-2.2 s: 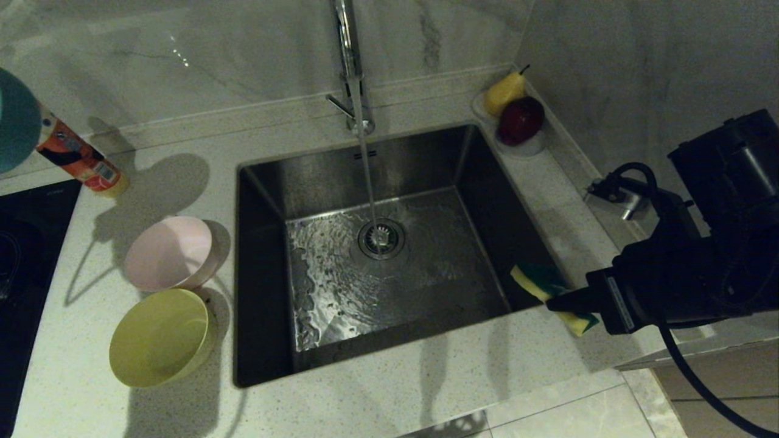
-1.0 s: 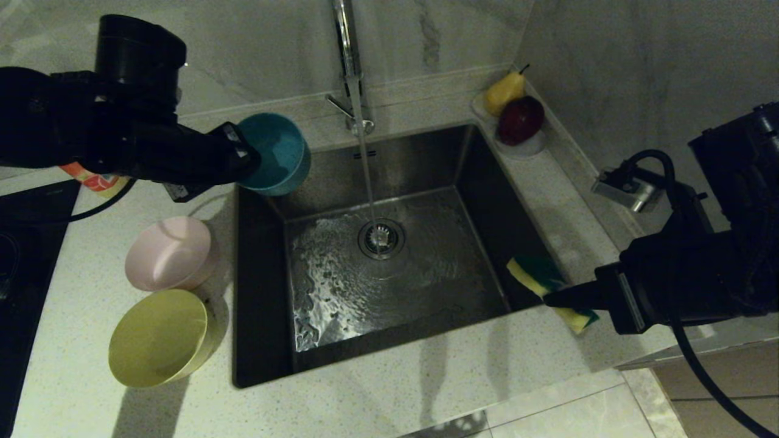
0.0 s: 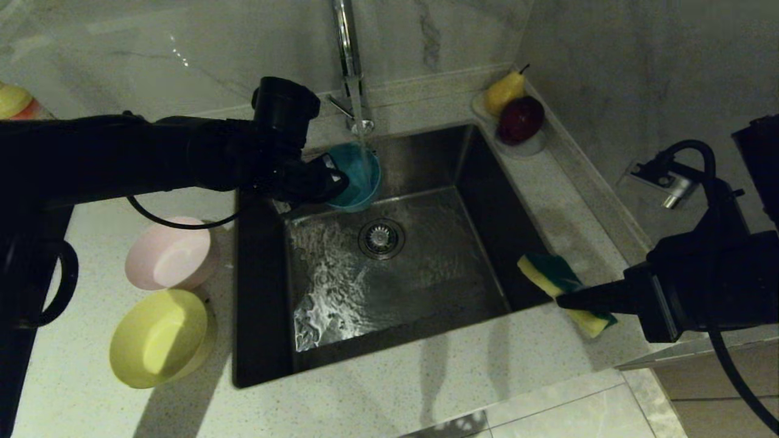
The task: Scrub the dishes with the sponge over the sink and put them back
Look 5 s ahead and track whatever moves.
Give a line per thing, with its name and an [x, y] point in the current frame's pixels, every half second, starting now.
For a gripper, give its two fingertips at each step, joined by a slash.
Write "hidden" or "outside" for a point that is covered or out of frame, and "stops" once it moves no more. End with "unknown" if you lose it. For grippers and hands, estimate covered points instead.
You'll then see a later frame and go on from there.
teal bowl: [347, 176] [355, 183] [363, 190] [359, 190] [330, 181] [276, 116] [262, 83] [264, 70] [249, 53] [238, 50] [246, 107]
robot's left gripper: [322, 192]/[324, 191] [330, 200]/[331, 199] [340, 205]/[341, 205] [332, 202]/[334, 202] [298, 194]/[300, 194] [236, 127]/[238, 126] [226, 97]/[229, 97] [233, 71]/[235, 70] [214, 34]/[216, 34] outside [225, 102]/[227, 102]
robot's right gripper: [563, 305]/[564, 304] [564, 303]/[565, 303] [566, 300]/[567, 300] [566, 304]/[567, 303] [572, 298]/[573, 297] [572, 296]/[573, 296] [563, 295]/[564, 294] [554, 301]/[555, 300] [555, 301]/[556, 300] [553, 308]/[554, 308] [554, 319]/[555, 318]

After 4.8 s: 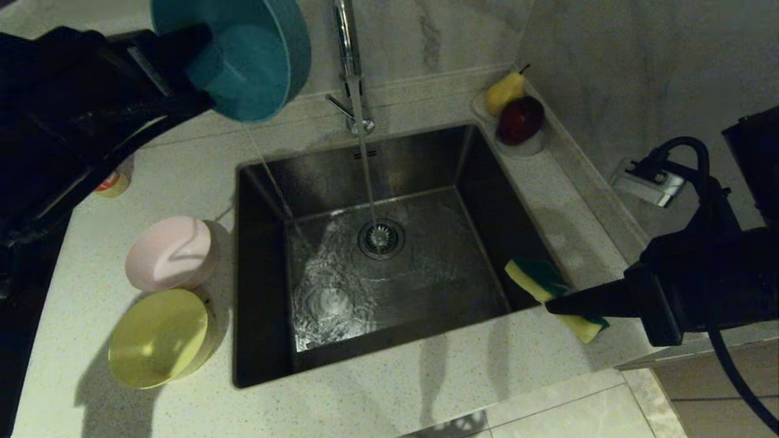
teal bowl: [231, 49] [270, 174] [318, 214] [344, 207] [363, 208] [369, 229] [369, 235] [370, 238] [370, 235] [370, 224] [365, 222]
yellow and green sponge: [556, 299] [551, 299] [532, 276] [471, 263] [421, 270] [411, 263] [401, 246] [394, 235] [407, 232] [408, 246] [396, 252]
robot's left gripper: [202, 34]/[205, 34] [245, 176]/[247, 176] [289, 208]/[292, 208] [314, 197]/[316, 196] [324, 196]/[326, 196] [329, 212]/[332, 212] [333, 216]/[336, 217] [336, 217]/[338, 218] [333, 215]/[336, 215] [330, 198]/[332, 198] [328, 205]/[330, 205]
robot's right gripper: [553, 310]/[554, 309] [544, 310]/[545, 309] [521, 293]/[521, 293] [449, 289]/[450, 289] [416, 282]/[417, 283] [407, 276]/[408, 276] [397, 258]/[398, 259] [390, 241]/[391, 242] [403, 238]/[404, 239] [407, 257]/[408, 257] [386, 263]/[387, 263]

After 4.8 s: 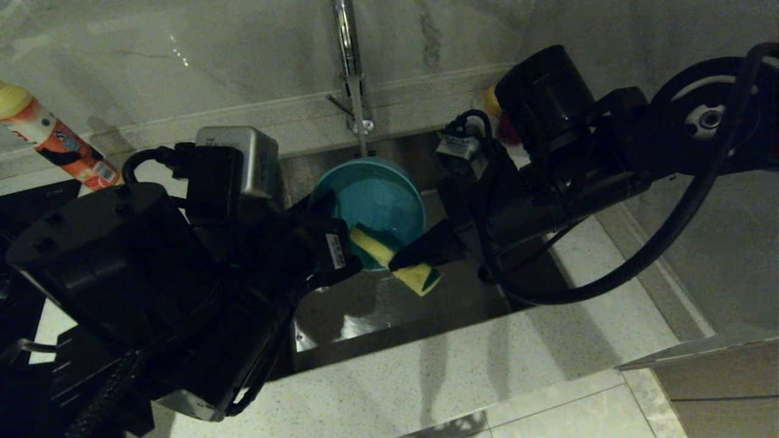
teal bowl: [366, 215] [363, 231] [367, 232] [366, 234] [362, 236] [361, 235] [360, 234] [359, 235] [350, 228] [318, 207] [267, 227]
yellow and green sponge: [394, 258] [398, 243] [409, 228] [407, 226] [395, 231] [398, 227] [401, 223] [398, 222] [397, 229] [436, 221] [520, 190]
robot's left gripper: [327, 196]/[330, 196] [326, 214]/[328, 214] [327, 217]/[329, 217] [326, 221]/[329, 221] [325, 215]/[327, 215] [323, 207]/[326, 207] [319, 208]/[321, 209] [321, 221]/[323, 221] [314, 210]/[317, 210] [283, 190]/[285, 190] [224, 221]/[226, 221]
robot's right gripper: [394, 268]/[395, 268] [393, 251]/[394, 251] [411, 228]/[412, 229] [409, 224]/[410, 225] [386, 245]/[387, 246] [387, 275]/[389, 276] [408, 250]/[409, 250] [398, 219]/[399, 220] [387, 246]/[388, 247] [425, 231]/[426, 232] [510, 199]/[510, 200]

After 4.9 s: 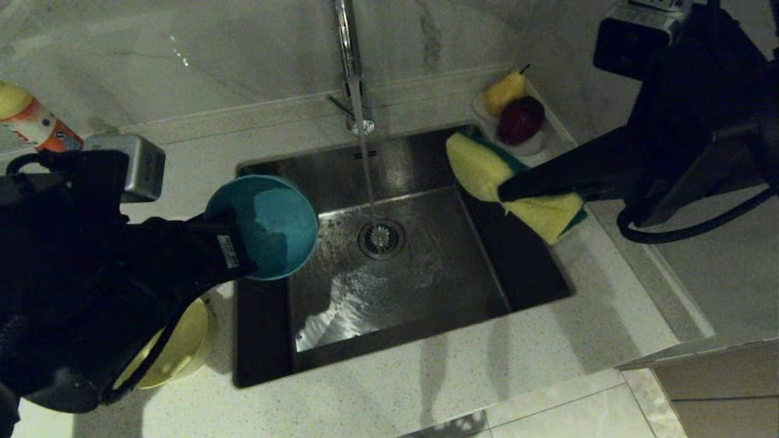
teal bowl: [262, 227] [304, 223] [328, 210] [349, 198] [351, 195] [351, 192] [347, 190] [344, 197] [335, 213] [296, 152] [257, 91]
yellow and green sponge: [515, 187] [555, 208] [563, 208] [568, 207] [565, 209] [562, 211] [553, 222] [549, 224] [545, 226] [544, 229] [543, 232]
robot's left gripper: [226, 214]/[229, 214] [272, 226]/[274, 225] [318, 215]/[320, 215] [322, 208]/[323, 207] [327, 203]/[328, 202] [324, 202]/[325, 202] [320, 199]/[321, 199] [315, 206]/[317, 206] [304, 220]/[306, 219] [269, 167]/[270, 166] [225, 95]/[227, 94]
robot's right gripper: [502, 198]/[503, 200] [543, 219]/[543, 221] [557, 216]/[558, 217] [555, 218]/[555, 220] [552, 221]/[552, 222] [549, 222]/[549, 223] [541, 232]/[541, 233] [538, 233]/[539, 234] [535, 236]/[535, 237] [532, 239]/[533, 240] [532, 242]/[533, 243]

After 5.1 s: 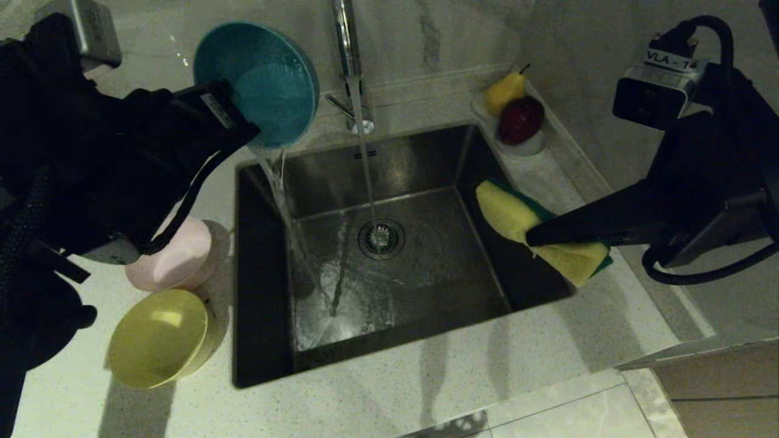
teal bowl: [257, 85] [202, 25] [158, 0] [145, 6] [199, 96] [139, 162] [62, 182] [21, 208] [23, 241] [18, 255] [11, 257]
yellow and green sponge: [543, 232] [544, 231] [529, 225] [526, 227] [531, 227] [538, 238] [545, 248] [548, 255] [545, 258] stops
robot's left gripper: [223, 89]/[225, 88] [164, 14]/[167, 13] outside outside [178, 106]/[180, 106] [100, 171]/[103, 170] [5, 201]/[8, 199] outside outside outside outside
robot's right gripper: [532, 242]/[533, 243] [534, 241]/[535, 242] [519, 235]/[520, 236] [516, 237]/[517, 238] [519, 235]/[519, 236] [530, 246]/[531, 247] [539, 263]/[540, 264] [537, 262]/[537, 263] [536, 265]/[537, 266] [539, 270]/[539, 271] [537, 271]/[537, 272]

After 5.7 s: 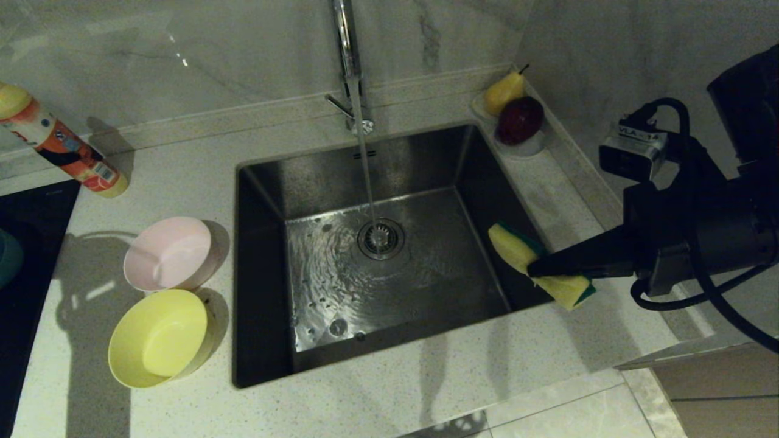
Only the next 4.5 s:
robot's left gripper: outside outside outside outside [49, 254]/[51, 252] [77, 285]/[121, 260] [90, 299]/[147, 264] [98, 304]/[160, 266] [109, 304]/[162, 272] [129, 284]/[131, 283]

